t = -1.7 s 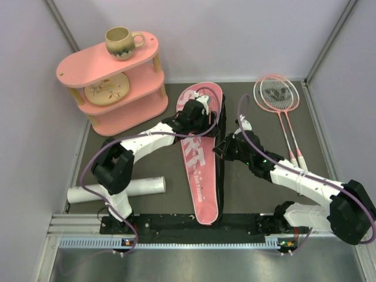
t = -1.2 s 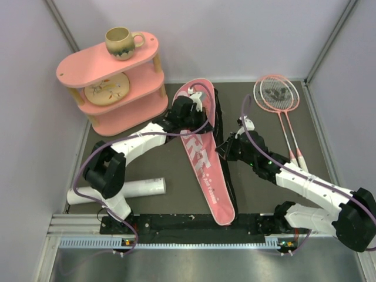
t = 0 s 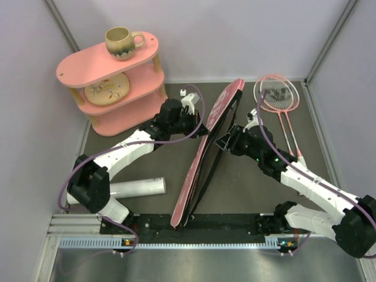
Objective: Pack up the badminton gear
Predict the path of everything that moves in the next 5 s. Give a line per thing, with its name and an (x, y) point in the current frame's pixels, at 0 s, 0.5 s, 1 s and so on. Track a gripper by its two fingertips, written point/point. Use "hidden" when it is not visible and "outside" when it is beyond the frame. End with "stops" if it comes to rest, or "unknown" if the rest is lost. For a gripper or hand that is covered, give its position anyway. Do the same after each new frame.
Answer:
pink racket bag: (207, 150) (208, 150) (207, 151) (205, 152) (204, 152) (209, 148) (213, 143) (211, 140) (206, 139) (202, 137) (199, 137)
robot's left gripper: (209, 132)/(209, 132) (210, 133)/(210, 133) (211, 133)/(211, 133) (211, 133)/(211, 133) (211, 133)/(211, 133) (210, 132)/(210, 132) (205, 134)/(215, 135) (205, 138)/(213, 139) (195, 126)/(195, 126) (196, 127)/(196, 127) (200, 130)/(200, 130)
robot's right gripper: (217, 141)/(224, 143) (219, 135)/(226, 138) (230, 125)/(241, 130) (221, 127)/(229, 131) (215, 129)/(222, 132) (209, 127)/(217, 130) (213, 120)/(213, 120) (212, 119)/(212, 119) (215, 114)/(215, 114) (208, 117)/(219, 118) (276, 113)/(290, 119)

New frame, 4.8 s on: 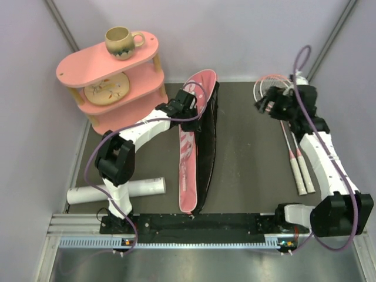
pink racket bag: (199, 137) (200, 138) (201, 139) (201, 139) (201, 140) (201, 139) (199, 136) (198, 132) (196, 130) stops
pink badminton racket A: (288, 126) (288, 126) (288, 126) (289, 125) (291, 121) (289, 119) (270, 135) (251, 152) (238, 164) (239, 167) (240, 159)
pink badminton racket B: (281, 127) (281, 127) (281, 127) (279, 127) (275, 127) stops
robot's left gripper: (199, 130)/(199, 130) (201, 130)/(201, 130) (203, 131)/(203, 131) (203, 131)/(203, 131) (204, 132)/(204, 132) (202, 131)/(202, 131) (200, 128)/(200, 128) (202, 122)/(202, 122) (202, 123)/(202, 123) (200, 122)/(200, 122) (199, 119)/(199, 119)
robot's right gripper: (254, 106)/(269, 110) (289, 132)/(300, 136) (288, 134)/(294, 135) (288, 129)/(289, 129) (288, 128)/(288, 128) (290, 114)/(290, 114) (246, 139)/(246, 139) (245, 159)/(245, 159) (238, 169)/(238, 169) (242, 173)/(242, 173) (245, 163)/(245, 163)

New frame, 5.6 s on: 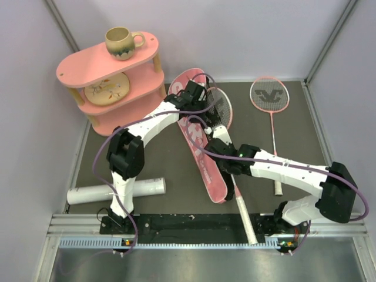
pink racket bag: (201, 131) (210, 137) (211, 136) (209, 136) (207, 140) (206, 143) (206, 143) (205, 142) (203, 141) (204, 138) (202, 130)
pink badminton racket A: (226, 154) (218, 147) (215, 136) (210, 133) (206, 136) (203, 138) (203, 138) (203, 137) (201, 137) (202, 135) (200, 128)
pink badminton racket B: (272, 127) (272, 127) (272, 127) (272, 127) (272, 127) (272, 127) (272, 127) (269, 127) (264, 126) (253, 122) (241, 128)
robot's left gripper: (206, 123)/(206, 123) (211, 127)/(211, 127) (211, 125)/(211, 125) (209, 119)/(209, 119) (204, 126)/(204, 126) (203, 131)/(203, 131) (203, 131)/(203, 131) (203, 132)/(203, 132) (203, 132)/(203, 132) (195, 127)/(195, 127) (204, 121)/(204, 121)
robot's right gripper: (227, 159)/(227, 159) (217, 144)/(217, 144) (214, 128)/(214, 128) (213, 118)/(213, 118) (207, 128)/(217, 129) (205, 124)/(222, 119) (262, 124)/(278, 129) (271, 136)/(274, 137) (271, 134)/(271, 134) (252, 134)/(252, 134) (245, 141)/(245, 141)

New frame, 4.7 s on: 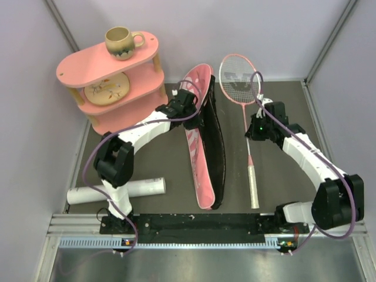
pink racket bag: (204, 135) (200, 125) (198, 125) (197, 124) (199, 125) (203, 128) (208, 126) (213, 126) (214, 131) stops
pink badminton racket A: (202, 133) (199, 125) (197, 124) (196, 123) (198, 124) (202, 127) (206, 126) (209, 126) (211, 132) stops
pink badminton racket B: (244, 120) (238, 136) (234, 142) (230, 148) (226, 145) (226, 149) (222, 149) (221, 155) (227, 162) stops
robot's left gripper: (202, 125)/(202, 125) (200, 116)/(200, 116) (196, 115)/(196, 115) (196, 114)/(196, 114) (203, 116)/(203, 116) (206, 117)/(206, 117) (209, 118)/(209, 118) (211, 117)/(211, 117) (213, 121)/(213, 121) stops
robot's right gripper: (247, 135)/(247, 135) (243, 148)/(243, 148) (238, 155)/(238, 155) (233, 162)/(233, 162) (227, 157)/(227, 157) (226, 163)/(226, 163) (221, 164)/(221, 164) (218, 161)/(218, 161) (218, 161)/(224, 160) (224, 160)/(232, 159) (223, 158)/(223, 158)

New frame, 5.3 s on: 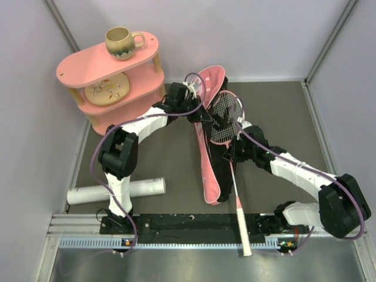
pink racket bag: (214, 132) (216, 135) (221, 136) (222, 134) (220, 133) (222, 139) (223, 148) (223, 152) (222, 153) (221, 155) (220, 157)
pink badminton racket A: (211, 132) (214, 134) (217, 135) (218, 134) (217, 133) (218, 138) (219, 145) (219, 148) (218, 149) (219, 151) (221, 154)
pink badminton racket B: (231, 160) (226, 154) (224, 143) (222, 135) (220, 133) (219, 138) (220, 145) (220, 148) (220, 149) (221, 151) (222, 154)
robot's left gripper: (212, 120)/(212, 120) (215, 122)/(215, 122) (221, 128)/(221, 128) (220, 130)/(220, 130) (219, 126)/(219, 126) (218, 130)/(218, 130) (221, 139)/(221, 139) (220, 141)/(220, 141) (220, 144)/(220, 144) (223, 148)/(232, 150) (224, 149)/(225, 150)
robot's right gripper: (224, 156)/(224, 156) (218, 149)/(218, 149) (216, 134)/(216, 134) (217, 122)/(217, 122) (214, 119)/(214, 119) (215, 125)/(216, 125) (221, 139)/(234, 140) (233, 136)/(246, 137) (235, 139)/(235, 139) (234, 133)/(234, 133) (232, 136)/(232, 136)

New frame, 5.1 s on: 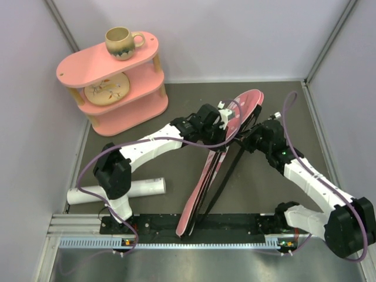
robot's right gripper: (233, 136)/(233, 136) (238, 122)/(248, 126) (238, 122)/(246, 125) (238, 120)/(246, 126) (245, 116)/(252, 120) (247, 114)/(252, 116) (249, 114)/(250, 114) (249, 114)/(250, 115) (250, 115)/(250, 115) (249, 118)/(250, 118) (251, 117)/(254, 118)

